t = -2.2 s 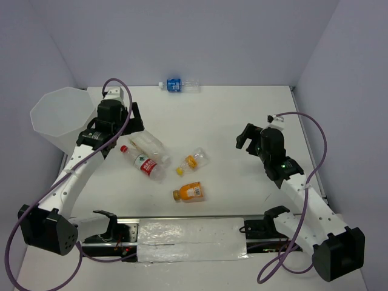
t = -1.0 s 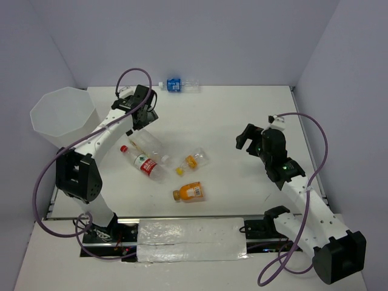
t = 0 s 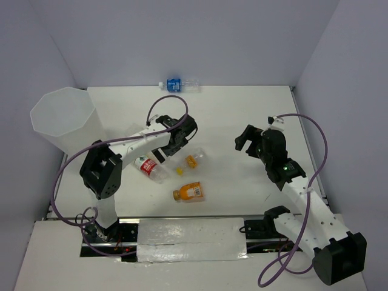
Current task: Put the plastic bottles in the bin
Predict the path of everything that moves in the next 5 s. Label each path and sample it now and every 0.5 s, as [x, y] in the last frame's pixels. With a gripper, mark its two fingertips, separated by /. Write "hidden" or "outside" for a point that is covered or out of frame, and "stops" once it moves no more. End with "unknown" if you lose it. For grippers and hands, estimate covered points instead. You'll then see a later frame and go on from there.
large clear bottle with white cap: [149, 146] [149, 146] [149, 146] [149, 146] [149, 145] [151, 142] [152, 126] [147, 99] [89, 90] [54, 99] [60, 110]
robot's left gripper: [162, 159]/[177, 147] [161, 162]/[176, 150] [160, 163]/[174, 151] [159, 162]/[173, 150] [162, 161]/[174, 152] [164, 160]/[172, 154] [176, 144]/[185, 138] [167, 115]/[177, 108] [114, 99]/[124, 89] [82, 115]/[89, 104] [92, 115]/[99, 105]

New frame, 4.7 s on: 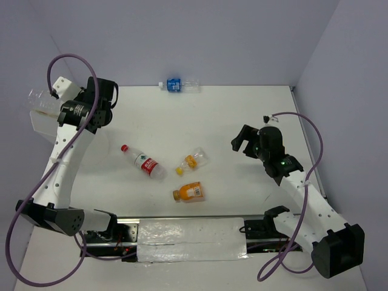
large clear bottle with white cap: [57, 106] [62, 112] hidden hidden hidden hidden hidden hidden hidden [65, 132] [66, 133]
red-label bottle with red cap: [144, 163] [144, 163] [144, 163] [144, 163] [145, 163] [145, 160] [116, 94] [54, 87] [52, 110] [80, 130] [83, 134]
robot's left gripper: [88, 118]/[95, 108] [92, 116]/[100, 105] [88, 117]/[103, 98] [124, 130]/[144, 119] [136, 163]/[152, 152] [142, 165]/[151, 158] [120, 102]/[134, 96] [46, 93]/[61, 85] [42, 114]/[58, 101] [70, 99]/[93, 89] [165, 127]/[185, 133]
robot's right gripper: [233, 141]/[252, 147] [233, 141]/[252, 147] [233, 141]/[251, 147] [233, 141]/[252, 147] [233, 141]/[252, 147] [233, 141]/[251, 147] [232, 142]/[251, 148] [231, 142]/[250, 148] [230, 143]/[248, 149] [229, 143]/[248, 149] [241, 138]/[260, 146]

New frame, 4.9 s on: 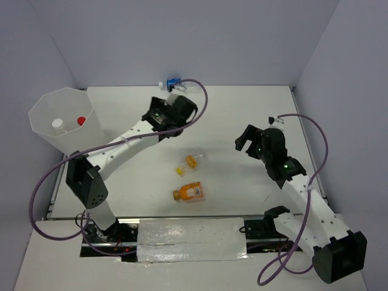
small clear bottle with yellow cap: [193, 161] [193, 161] [191, 160] [181, 133] [98, 100] [63, 104] hidden hidden hidden hidden hidden
robot's left gripper: [152, 117]/[173, 121] [182, 147]/[200, 156] [182, 157]/[197, 165] [180, 138]/[192, 143] [71, 86]/[89, 77] [43, 111]/[61, 94] [82, 99]/[106, 89] [164, 146]/[183, 156] [180, 177]/[193, 191] [182, 186]/[193, 200] [186, 186]/[192, 194]
robot's right gripper: [237, 140]/[256, 147] [246, 141]/[266, 149] [243, 143]/[263, 151] [240, 143]/[259, 151] [235, 142]/[253, 150] stops

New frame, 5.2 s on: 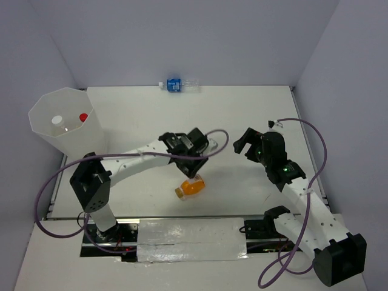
red-label bottle with red cap: [84, 132] [84, 132] [84, 132] [84, 132] [84, 132] [84, 132] hidden [84, 132] [84, 127] stops
orange bottle: [191, 187] [185, 181] [181, 177] [181, 177] [178, 171] [156, 117] [87, 99] [66, 112] [74, 122] hidden [80, 123]
robot's left gripper: [188, 171]/[193, 176] [167, 121]/[185, 129] [168, 162]/[186, 171] [173, 172]/[189, 183] [172, 170]/[184, 179] [146, 111]/[164, 112] [76, 99]/[94, 91] [47, 111]/[62, 98] [56, 110]/[76, 94] [131, 80]/[150, 70] [163, 88]/[175, 73]

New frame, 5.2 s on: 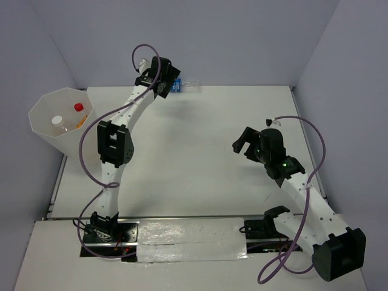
blue-label bottle: [179, 85] [179, 85] [180, 85] [180, 88] [188, 85] [164, 74] [130, 67] hidden hidden hidden hidden
robot's left gripper: [168, 90]/[177, 74] [173, 96]/[176, 81] [173, 92]/[173, 78] [172, 91]/[172, 81] [177, 88]/[181, 78] [162, 62]/[175, 56] [86, 73]/[106, 67] [39, 87]/[58, 77] [48, 103]/[64, 93] [45, 111]/[66, 95] [56, 92]/[81, 77]
robot's right gripper: [234, 144]/[252, 152] [232, 149]/[251, 156] [229, 153]/[248, 160] [228, 154]/[247, 161] [228, 151]/[247, 158] [232, 146]/[251, 152] [235, 144]/[253, 151] [230, 142]/[247, 149] [227, 140]/[243, 147] [224, 140]/[241, 148] [229, 140]/[247, 148]

